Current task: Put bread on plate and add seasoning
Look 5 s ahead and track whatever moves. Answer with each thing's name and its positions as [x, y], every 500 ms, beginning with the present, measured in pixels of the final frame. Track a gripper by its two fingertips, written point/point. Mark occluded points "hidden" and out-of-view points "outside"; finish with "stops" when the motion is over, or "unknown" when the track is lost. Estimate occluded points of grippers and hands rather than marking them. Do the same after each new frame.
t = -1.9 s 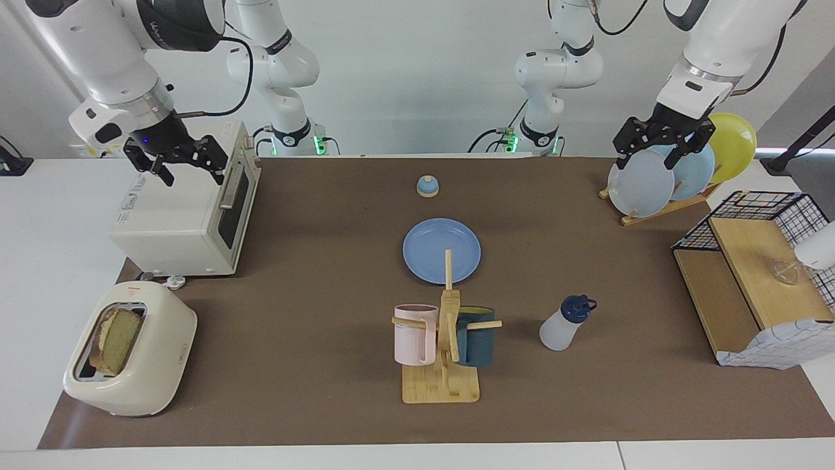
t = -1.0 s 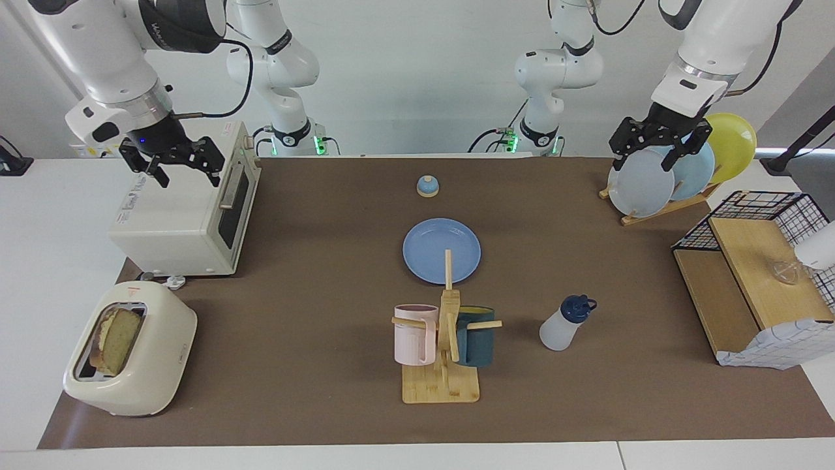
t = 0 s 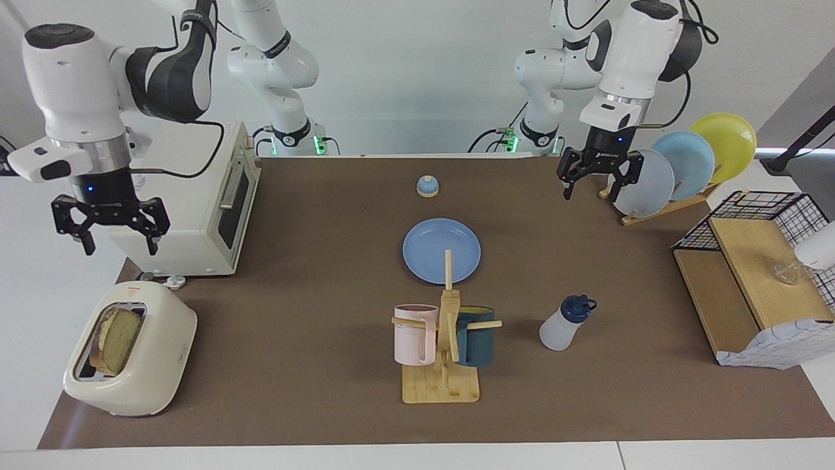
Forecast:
slice of bread: [116, 343] [116, 343] [116, 343] [116, 343] [114, 343] [98, 337] [190, 281] [307, 243] [395, 222] [439, 234] [454, 238]
robot's left gripper: [571, 197]/[613, 199] [543, 217]/[582, 220] [538, 234]/[575, 237] [533, 256]/[569, 260] [532, 269]/[568, 272] [531, 283]/[567, 286] [538, 298]/[574, 301] [544, 309]/[582, 310] [541, 318]/[578, 318] [547, 325]/[584, 324] [543, 329]/[580, 328]
robot's right gripper: [93, 252]/[152, 252] [106, 303]/[161, 302] [88, 310]/[141, 310] [93, 322]/[136, 321] [104, 325]/[115, 324] [84, 313]/[90, 312] [172, 250]/[177, 249] [308, 216]/[312, 215] [387, 203]/[391, 202] [435, 215]/[438, 215] [449, 223]/[452, 222]

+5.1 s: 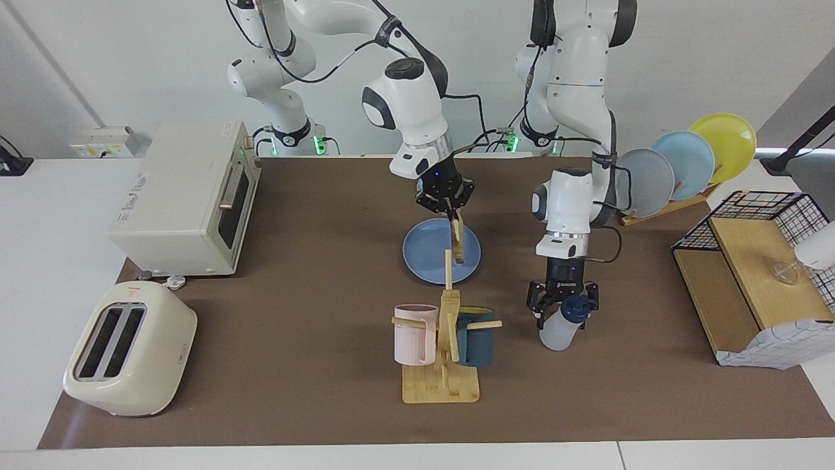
slice of bread: [458, 239] [460, 234] [455, 235] [447, 240] [441, 244] [438, 248] [432, 248] [430, 250] [426, 255] stops
squeeze bottle with blue cap: [564, 324] [564, 324] [566, 324] [568, 326] [577, 329] [585, 326] [592, 321] [602, 311] [599, 279] [592, 234] [566, 206]
robot's left gripper: [543, 329]/[581, 328] [545, 329]/[583, 329] [550, 332]/[578, 332] [556, 334]/[578, 334] [566, 338]/[585, 337] [572, 334]/[592, 334] [577, 329]/[598, 329] [587, 317]/[608, 318] [583, 282]/[605, 287] [580, 230]/[601, 239] [556, 207]/[573, 220]
robot's right gripper: [454, 223]/[456, 222] [454, 220]/[457, 220] [439, 223]/[442, 222] [428, 230]/[431, 230] [425, 233]/[428, 232] [426, 235]/[429, 234] [417, 236]/[420, 236] [407, 237]/[425, 235] [401, 227]/[437, 224] [399, 203]/[439, 201] [394, 189]/[435, 185]

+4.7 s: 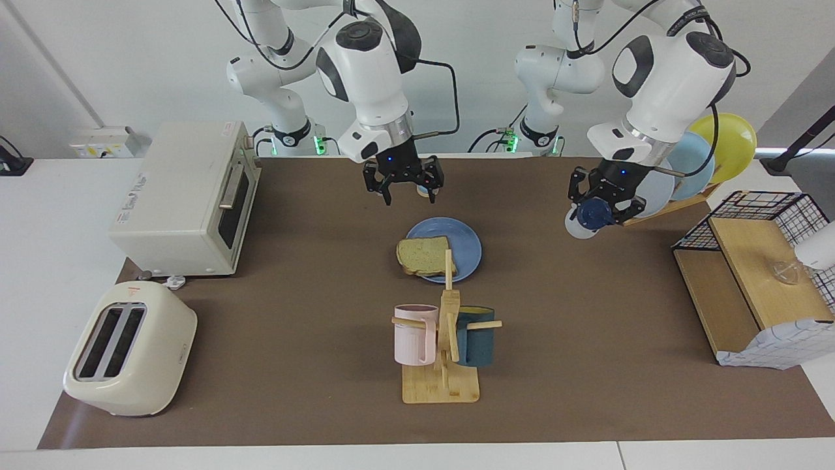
squeeze bottle with blue cap: [588, 218] [554, 200] [529, 183] [527, 175] stops
robot's left gripper: [575, 218]/[595, 229] [540, 201]/[555, 214] [524, 183]/[535, 198] [523, 174]/[532, 190] [521, 171]/[529, 187] stops
robot's right gripper: [392, 204]/[432, 202] [408, 172]/[447, 165] [454, 155]/[482, 146] [480, 150]/[506, 140] [496, 153]/[515, 146] [504, 153]/[523, 145] [505, 157]/[520, 151] [508, 156]/[517, 153] [510, 157]/[513, 156] [514, 160]/[514, 160] [496, 166]/[518, 159]

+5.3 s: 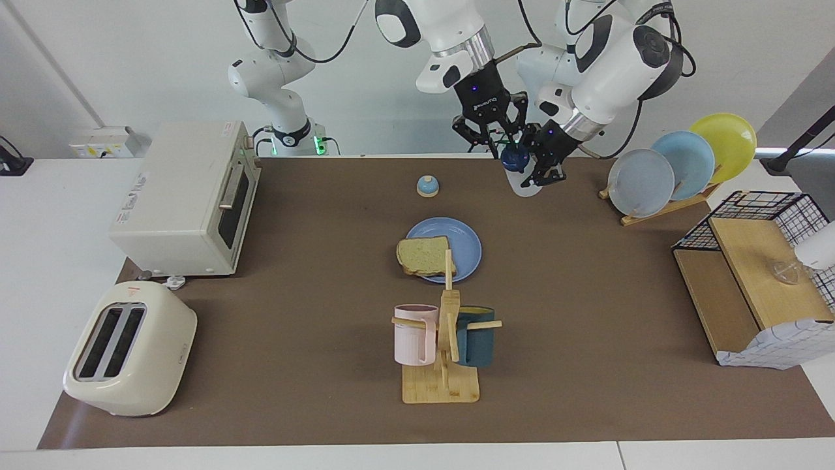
squeeze bottle with blue cap: [523, 170] [523, 170] [523, 170] [523, 170] [522, 169] [522, 168] [521, 168] [519, 168] [508, 166] [491, 161] [481, 154]
robot's left gripper: [517, 169]/[525, 185] [518, 169]/[525, 185] [518, 169]/[525, 185] [518, 169]/[525, 185] [517, 168]/[525, 184] [517, 167]/[525, 183] [517, 167]/[524, 184] [515, 167]/[524, 183] [506, 166]/[514, 181] [490, 162]/[497, 176] [485, 155]/[491, 167]
robot's right gripper: [498, 158]/[516, 152] [500, 155]/[516, 150] [507, 152]/[513, 150] [507, 151]/[513, 149] [504, 153]/[510, 152] [500, 160]/[504, 159] [421, 189]/[452, 183] [273, 189]/[320, 186] [211, 181]/[258, 176] [202, 174]/[250, 171] [195, 179]/[243, 176]

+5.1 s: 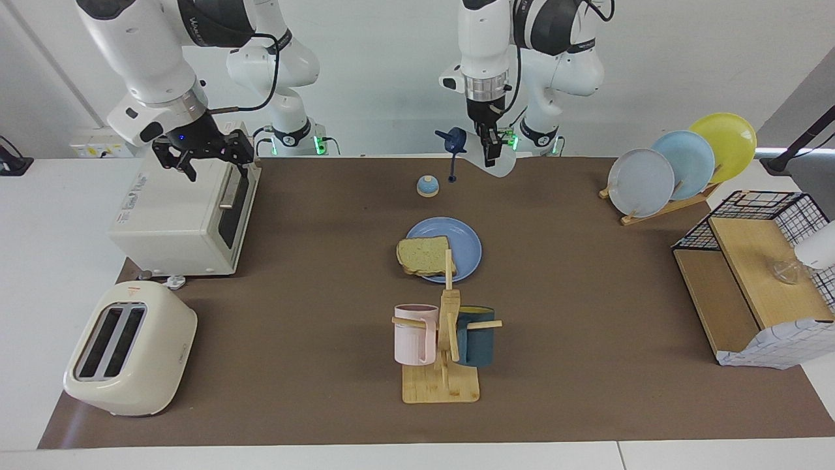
squeeze bottle with blue cap: [480, 153] [464, 150] [445, 150] [437, 151] [453, 167] [493, 189] [491, 189] [449, 165] [478, 181] [507, 201] [485, 191]
robot's left gripper: [485, 153]/[490, 165] [477, 147]/[479, 157] [457, 151]/[456, 161] [446, 149]/[441, 157] [464, 166]/[459, 175] [506, 187]/[504, 197] [508, 190]/[506, 199] [464, 164]/[457, 171] [491, 177]/[488, 186] [525, 200]/[524, 210] [493, 187]/[488, 195]
robot's right gripper: [195, 179]/[243, 176] [186, 179]/[234, 176] [180, 179]/[228, 176] [179, 179]/[228, 176] [173, 179]/[221, 176] stops

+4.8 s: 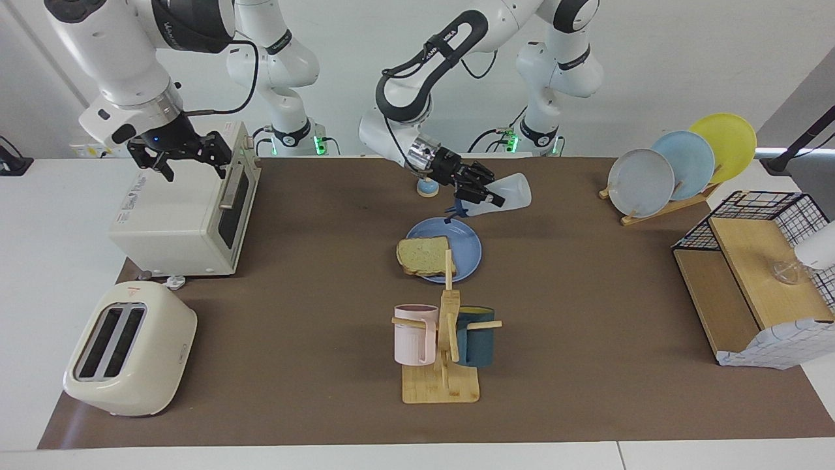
squeeze bottle with blue cap: [494, 197] [484, 189] [526, 214] [503, 206] [478, 190] [511, 209] [503, 210] [476, 192] [510, 209] [538, 199] [562, 181]
robot's left gripper: [508, 195]/[505, 204] [495, 186]/[490, 194] [543, 212]/[543, 222] [513, 205]/[509, 214] [483, 184]/[477, 192] [532, 210]/[531, 221] [515, 208]/[513, 218] [493, 192]/[489, 202] [536, 213]/[537, 224] [548, 200]/[552, 210] [568, 179]/[580, 187]

